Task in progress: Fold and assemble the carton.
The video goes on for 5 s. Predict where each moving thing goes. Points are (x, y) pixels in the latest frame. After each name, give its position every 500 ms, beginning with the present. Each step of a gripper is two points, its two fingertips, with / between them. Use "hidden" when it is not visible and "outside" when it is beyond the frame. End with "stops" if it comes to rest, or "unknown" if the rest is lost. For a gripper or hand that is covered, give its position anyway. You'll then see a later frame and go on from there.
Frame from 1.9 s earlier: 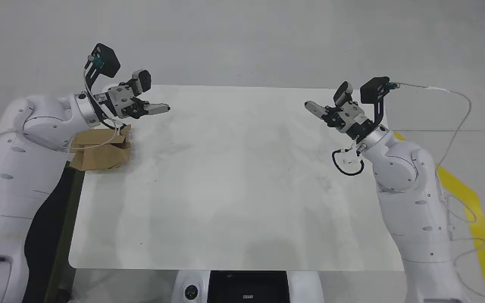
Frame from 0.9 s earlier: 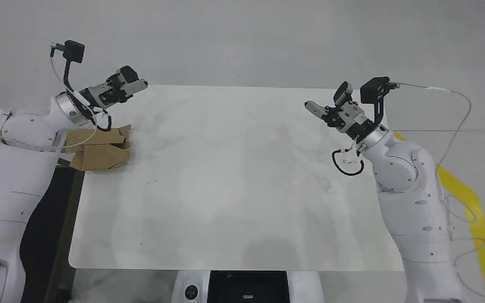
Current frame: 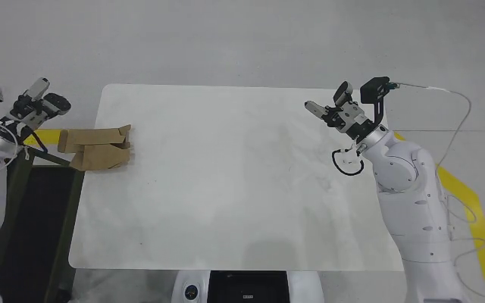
brown cardboard carton: (98, 147) (98, 147) (98, 147) (98, 147) (96, 142) (85, 115) (110, 105) (150, 120) (181, 130) (202, 141) (213, 147)
robot's left gripper: (64, 99)/(43, 80) (21, 135)/(0, 110) (49, 158)/(34, 131) (70, 156)/(54, 130) (69, 139)/(67, 136) (47, 102)/(47, 102) (77, 72)/(77, 71) (138, 83)/(138, 83) (179, 88)/(179, 88) (207, 99)/(207, 99) (221, 107)/(221, 107)
robot's right gripper: (305, 106)/(335, 86) (305, 106)/(335, 86) (305, 106)/(335, 86) (305, 106)/(335, 86) (305, 106)/(335, 86) (305, 106)/(335, 86) (305, 106)/(335, 86) (305, 106)/(335, 87) (276, 123)/(289, 111) (242, 138)/(246, 126) (228, 143)/(231, 131)

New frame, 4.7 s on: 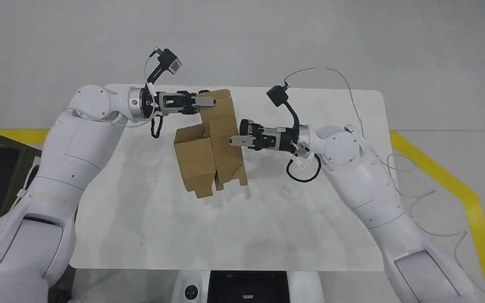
brown cardboard carton: (211, 146) (214, 148) (217, 141) (224, 120) (240, 96) (242, 95) (239, 97) (232, 110) (225, 134) (226, 152) (228, 160)
robot's left gripper: (216, 102)/(216, 102) (224, 109)/(224, 109) (223, 100)/(221, 98) (197, 88)/(192, 87) (199, 105)/(190, 99) (210, 108)/(202, 102) (212, 103)/(212, 103) (199, 104)/(199, 104) (195, 130)/(195, 130) (199, 146)/(199, 146) (200, 151)/(200, 151)
robot's right gripper: (233, 142)/(236, 129) (223, 140)/(226, 133) (223, 134)/(223, 134) (233, 108)/(233, 108) (254, 84)/(254, 85) (256, 86)/(256, 86) (257, 88)/(257, 88) (270, 92)/(270, 102) (278, 118)/(276, 126) (276, 140)/(271, 144) (268, 152)/(264, 154)

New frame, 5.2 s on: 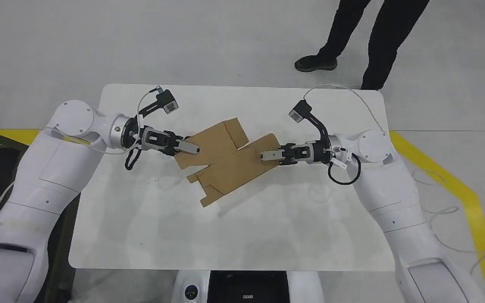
brown cardboard carton: (227, 160) (228, 162) (230, 135) (229, 130) (228, 126) (227, 127) (224, 128) (223, 128) (221, 127) (217, 126) (219, 131)
robot's left gripper: (199, 151)/(199, 151) (200, 154)/(199, 154) (186, 126)/(179, 120) (189, 119)/(173, 109) (189, 116)/(166, 101) (191, 112)/(162, 95) (196, 114)/(175, 98) (198, 116)/(191, 109) (196, 115)/(196, 115) (199, 120)/(199, 120) (208, 122)/(208, 122)
robot's right gripper: (263, 156)/(260, 157) (259, 159)/(259, 159) (260, 139)/(260, 139) (256, 138)/(256, 138) (255, 133)/(255, 133) (253, 135)/(253, 135) (251, 135)/(251, 135) (250, 135)/(250, 135) (251, 134)/(252, 134) (267, 121)/(266, 126) (245, 125)/(243, 128)

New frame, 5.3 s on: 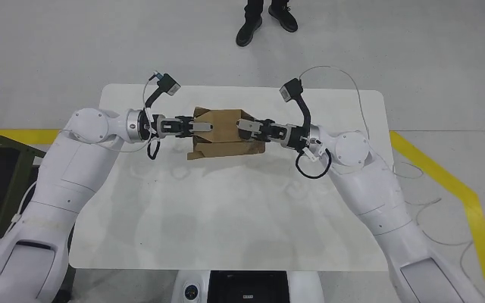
brown cardboard carton: (225, 133) (225, 133) (228, 134) (234, 137) (236, 135) (235, 133) (233, 132) (231, 132) (239, 133) (230, 137) (226, 143)
robot's left gripper: (213, 127)/(213, 127) (211, 126)/(211, 126) (213, 126)/(213, 126) (216, 130)/(215, 130) (216, 131)/(214, 131) (207, 121)/(183, 110) (218, 125)/(188, 111) (221, 124)/(196, 112) (206, 122)/(185, 109) (205, 116)/(183, 103) (203, 111)/(179, 98)
robot's right gripper: (240, 123)/(240, 126) (244, 121)/(245, 123) (235, 124)/(235, 126) (231, 128)/(231, 129) (230, 128)/(230, 128) (229, 126)/(230, 126) (224, 125)/(225, 125) (224, 123)/(224, 123) (234, 125)/(234, 125) (226, 133)/(226, 133) (223, 139)/(223, 139)

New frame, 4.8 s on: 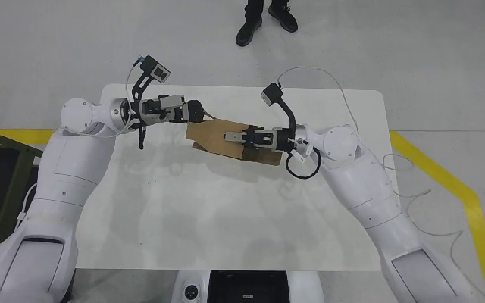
brown cardboard carton: (228, 141) (224, 145) (221, 150) (230, 133) (237, 120) (234, 127) (234, 123) (232, 115) (230, 109) (234, 118) (235, 128)
robot's left gripper: (203, 113)/(181, 100) (207, 112)/(182, 99) (212, 119)/(186, 107) (206, 118)/(184, 107) (208, 128)/(185, 117) (196, 107)/(171, 94) (207, 120)/(187, 111) (209, 126)/(186, 115) (211, 126)/(188, 114) (198, 115)/(176, 104) (181, 123)/(185, 121)
robot's right gripper: (224, 136)/(224, 136) (218, 144)/(218, 144) (214, 147)/(214, 147) (227, 127)/(227, 127) (235, 113)/(235, 113) (231, 123)/(231, 123) (229, 118)/(229, 118) (228, 108)/(229, 108) (223, 105)/(223, 105) (231, 106)/(232, 106) (233, 124)/(233, 124)

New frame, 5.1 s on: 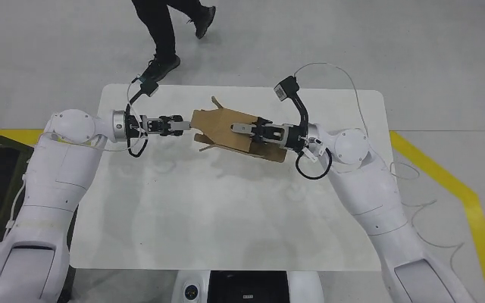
brown cardboard carton: (235, 131) (228, 134) (228, 131) (229, 128) (232, 121) (233, 122) (224, 137) (223, 138) (222, 151) (217, 155) (217, 146)
robot's left gripper: (183, 126)/(190, 126) (194, 128)/(201, 131) (202, 129)/(207, 133) (203, 127)/(208, 131) (195, 127)/(201, 130) (198, 135)/(203, 140) (199, 133)/(204, 139) (199, 135)/(203, 141) (180, 112)/(183, 114) (194, 123)/(198, 128) (199, 130)/(202, 135)
robot's right gripper: (231, 126)/(231, 126) (225, 129)/(225, 129) (221, 130)/(221, 130) (220, 130)/(220, 130) (233, 111)/(233, 111) (229, 118)/(229, 118) (217, 132)/(218, 132) (217, 134)/(217, 134) (217, 152)/(217, 152) (211, 150)/(212, 150) (213, 139)/(213, 139)

